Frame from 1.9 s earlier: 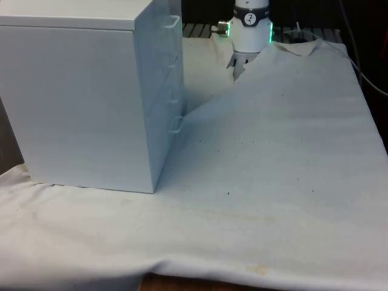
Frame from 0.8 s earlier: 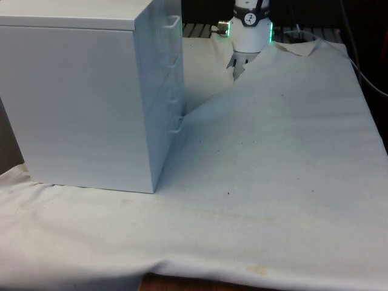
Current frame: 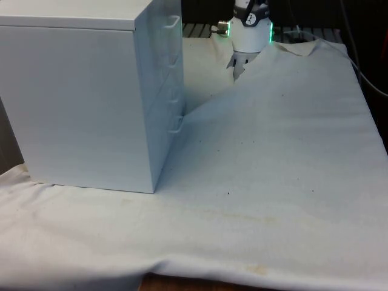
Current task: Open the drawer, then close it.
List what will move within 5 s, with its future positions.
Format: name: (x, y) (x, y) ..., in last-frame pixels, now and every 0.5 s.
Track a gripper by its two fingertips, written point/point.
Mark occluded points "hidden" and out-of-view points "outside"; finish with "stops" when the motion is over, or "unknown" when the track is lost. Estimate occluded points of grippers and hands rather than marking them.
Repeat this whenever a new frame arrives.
white drawer with handle: (105, 19) (105, 19) (105, 19) (105, 19) (105, 19) (114, 20) (126, 21) (144, 23) (159, 25) (175, 27) (182, 31)
black robot gripper: outside (179, 8)/(223, 33) (173, 13)/(216, 39) (166, 18)/(209, 45) (170, 24)/(195, 44) (181, 31)/(188, 38) (194, 32)/(197, 36) (210, 32)/(213, 37) (225, 34)/(228, 38) (239, 34)/(244, 40) (245, 30)/(256, 43)

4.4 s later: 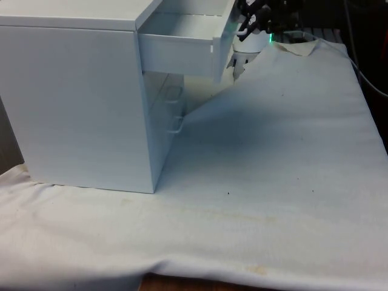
white drawer with handle: (173, 27) (180, 30) (188, 34) (195, 38) (194, 43) (194, 48) stops
black robot gripper: (238, 35)/(241, 40) (244, 31)/(253, 42) (250, 28)/(265, 44) (255, 24)/(277, 47) (269, 25)/(296, 57) (281, 26)/(311, 65) (281, 27)/(311, 66) (282, 40)/(300, 61) (285, 49)/(290, 56) (274, 52)/(277, 56) (261, 52)/(263, 56)

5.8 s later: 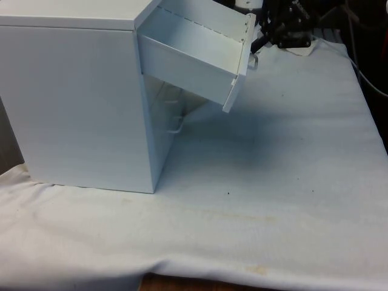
white drawer with handle: (192, 47) (184, 41) (171, 34) (158, 27) (142, 24) (126, 21) (110, 19) (104, 19) stops
black robot gripper: (250, 48)/(253, 52) (244, 39)/(246, 44) (232, 29)/(235, 33) (220, 18)/(223, 22) (204, 14)/(207, 18) (188, 12)/(191, 16) (171, 10)/(174, 14) (167, 9)/(170, 13) (178, 8)/(181, 12) (190, 14)/(195, 19) (202, 23)/(210, 29)

